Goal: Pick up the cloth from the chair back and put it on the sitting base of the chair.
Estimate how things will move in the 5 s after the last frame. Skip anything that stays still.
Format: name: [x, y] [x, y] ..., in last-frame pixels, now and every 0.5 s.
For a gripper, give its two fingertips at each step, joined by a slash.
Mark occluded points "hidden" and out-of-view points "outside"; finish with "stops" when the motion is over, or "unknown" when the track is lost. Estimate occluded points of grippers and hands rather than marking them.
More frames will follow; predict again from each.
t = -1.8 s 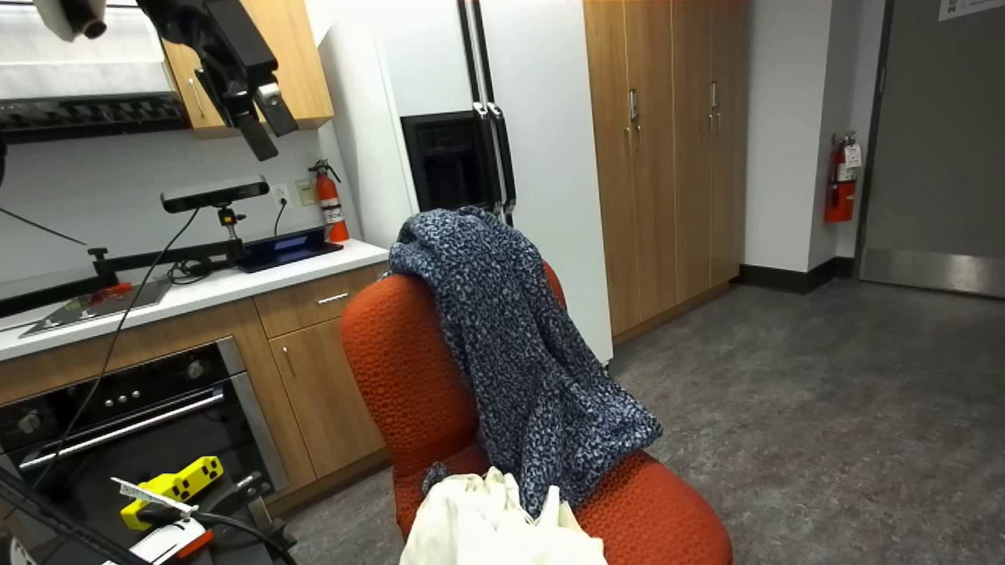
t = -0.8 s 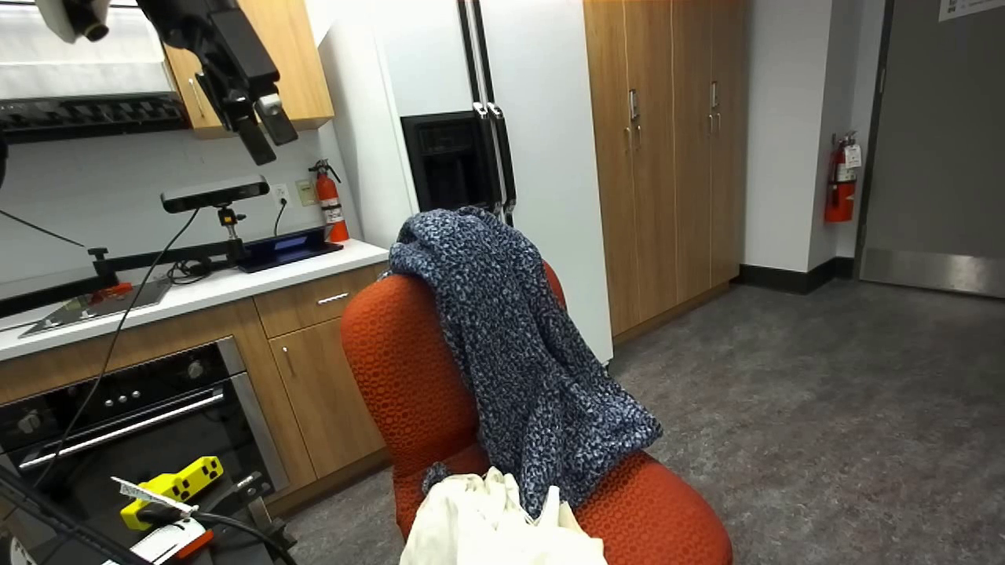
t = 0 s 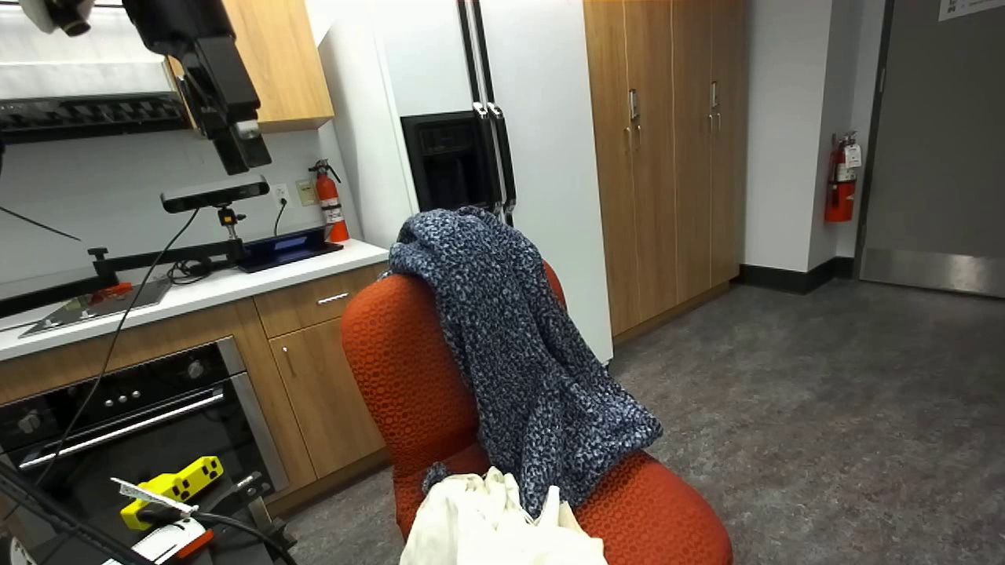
gripper: [261, 163]/[242, 172] [250, 172]/[227, 181] [252, 174]/[226, 183] [261, 170]/[235, 178] [261, 170]/[235, 178] [259, 172]/[234, 181] [241, 185]/[215, 193] [261, 176]/[232, 185] stops

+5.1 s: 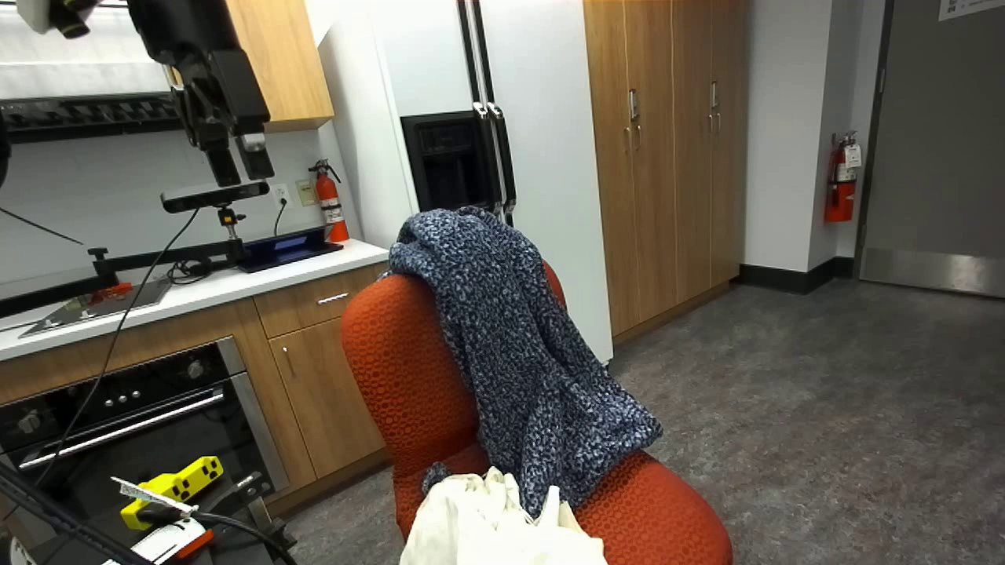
gripper: [263, 176]/[234, 185] [252, 186]/[224, 193] [273, 177]/[244, 185] [341, 120]/[311, 132] [344, 121]/[313, 133] [374, 118]/[336, 130] [436, 151]/[397, 158] [439, 171]/[395, 178] [419, 184]/[374, 190] stops

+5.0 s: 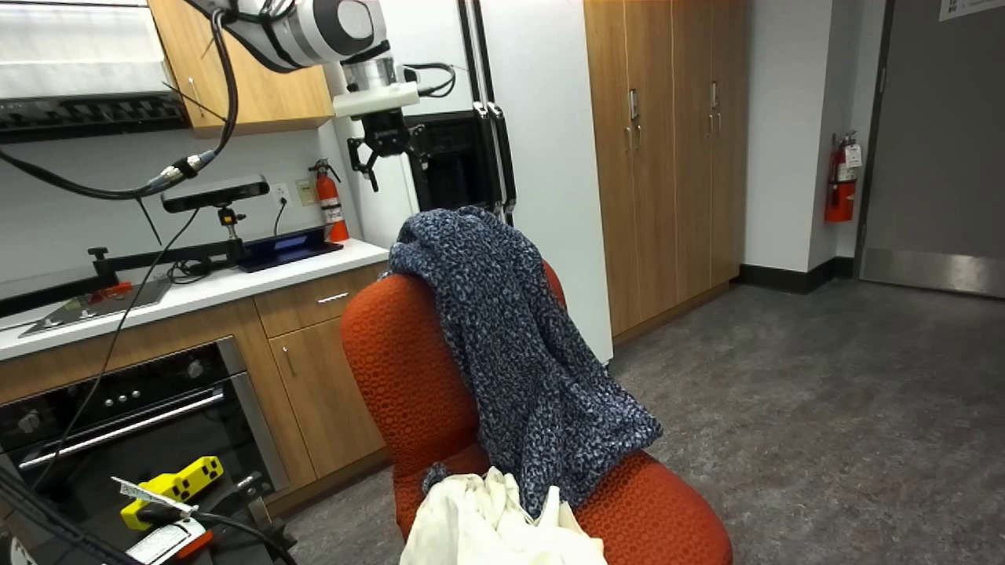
dark blue patterned cloth: [520, 355] [520, 355] [520, 355] [520, 355] [520, 355] [520, 355] [520, 355] [520, 355] [520, 355] [511, 336] [502, 317]
gripper: [423, 183]/[380, 191] [435, 202]/[396, 212] [437, 224]/[399, 233] [430, 226]/[402, 230] [428, 216]/[423, 217] [425, 216]/[417, 217] [430, 222]/[400, 224] [429, 233]/[397, 235] [423, 236]/[414, 236] [425, 200]/[424, 200] [431, 106]/[429, 107]

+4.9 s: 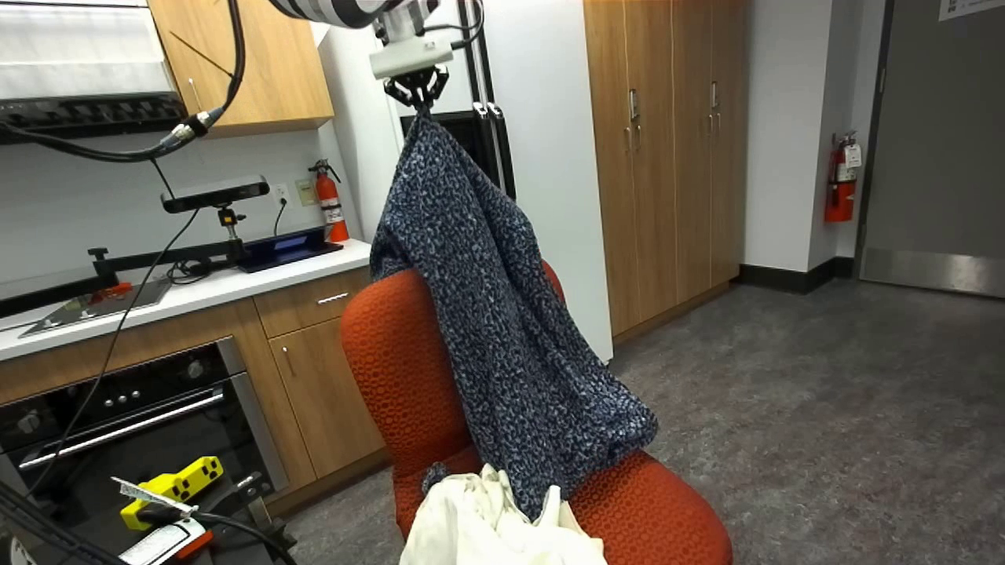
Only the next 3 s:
dark blue patterned cloth: [502, 320] [498, 300] [494, 280] [490, 260] [494, 252] [496, 310] [515, 428]
gripper: [430, 118]/[429, 118] [429, 47]/[427, 48] outside outside outside outside outside/[355, 3]

